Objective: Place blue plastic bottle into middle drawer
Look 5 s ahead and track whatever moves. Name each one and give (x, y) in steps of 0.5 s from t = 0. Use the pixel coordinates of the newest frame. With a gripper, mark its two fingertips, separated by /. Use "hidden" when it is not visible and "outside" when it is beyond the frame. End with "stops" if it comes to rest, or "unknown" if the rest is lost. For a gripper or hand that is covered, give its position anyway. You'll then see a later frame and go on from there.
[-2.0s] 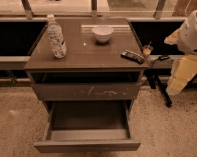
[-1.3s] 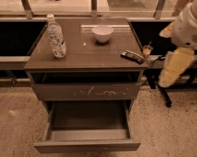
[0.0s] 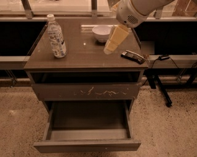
clear plastic water bottle: (57, 38) (57, 38) (57, 38) (57, 38) (57, 38) (57, 38) (57, 38) (53, 39) (49, 40) (35, 43) (40, 45)
robot gripper with yellow fingers: (106, 52)/(112, 9) (98, 52)/(106, 12) (85, 53)/(94, 18) (74, 53)/(84, 22) (64, 54)/(73, 22) (54, 54)/(61, 23) (49, 51)/(56, 24) (47, 48)/(52, 27) (45, 45)/(49, 30) (32, 50)/(36, 31) (36, 54)/(41, 33)

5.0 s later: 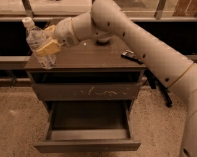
clear plastic water bottle: (40, 45) (39, 51) (40, 59) (42, 72) (47, 81) (51, 89) (54, 94) (60, 102) (66, 111) (69, 120) (71, 128)
robot gripper with yellow fingers: (36, 54)/(41, 33) (35, 58)/(40, 39) (36, 67)/(40, 47) (38, 80)/(42, 59) (43, 89)/(47, 69) (47, 97)/(51, 77) (50, 101)/(54, 82) (57, 109)/(60, 91) (63, 117)/(66, 101) (66, 126)/(68, 110) (69, 134)/(70, 119)

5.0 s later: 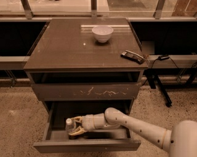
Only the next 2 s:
robot gripper with yellow fingers: (69, 134)/(70, 119) (68, 134)/(70, 118) (68, 135)/(69, 116) (71, 141)/(73, 109) (70, 142)/(72, 109)

